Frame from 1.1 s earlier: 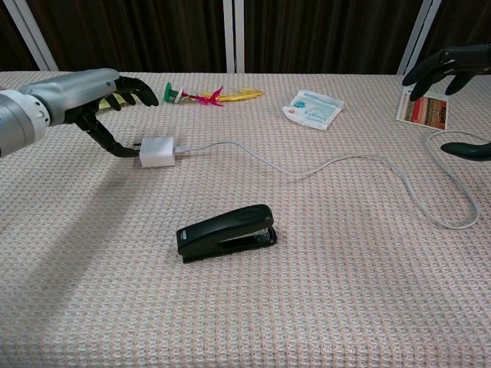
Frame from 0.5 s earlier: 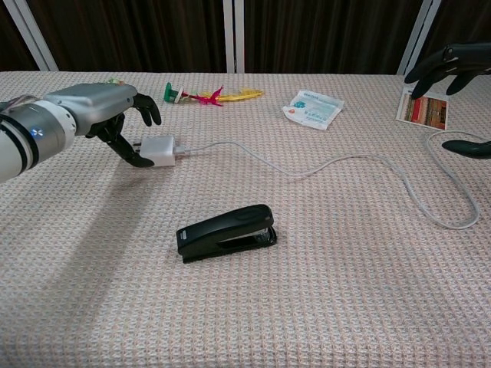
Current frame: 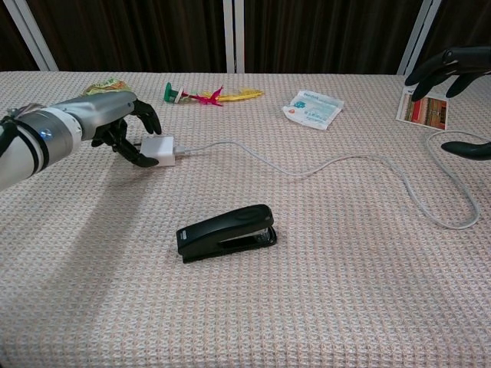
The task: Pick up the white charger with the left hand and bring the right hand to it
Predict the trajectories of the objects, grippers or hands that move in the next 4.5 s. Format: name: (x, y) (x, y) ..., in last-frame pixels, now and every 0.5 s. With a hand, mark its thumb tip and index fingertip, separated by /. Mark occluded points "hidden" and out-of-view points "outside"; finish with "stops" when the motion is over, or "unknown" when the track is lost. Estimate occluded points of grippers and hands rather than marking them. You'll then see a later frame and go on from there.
white charger: (157, 152) (161, 147) (178, 130) (198, 114) (216, 102) (226, 102) (226, 103) (214, 105) (175, 120) (146, 141)
white USB cable: (376, 167) (376, 166) (379, 164) (383, 162) (386, 162) (387, 163) (387, 163) (387, 164) (392, 167) (391, 169)
left robot hand: (158, 163)/(160, 133) (160, 161)/(163, 134) (176, 147)/(180, 116) (196, 132)/(201, 99) (214, 120)/(218, 86) (222, 120)/(228, 84) (224, 123)/(229, 87) (211, 124)/(217, 87) (173, 138)/(178, 106) (131, 138)/(144, 98)
right robot hand: (441, 146)/(405, 84) (443, 148)/(407, 88) (412, 117)/(383, 69) (343, 96)/(327, 66) (264, 99)/(262, 85) (258, 103)/(259, 93) (252, 105)/(256, 96) (257, 103)/(262, 95) (290, 100)/(295, 92) (301, 123)/(300, 92)

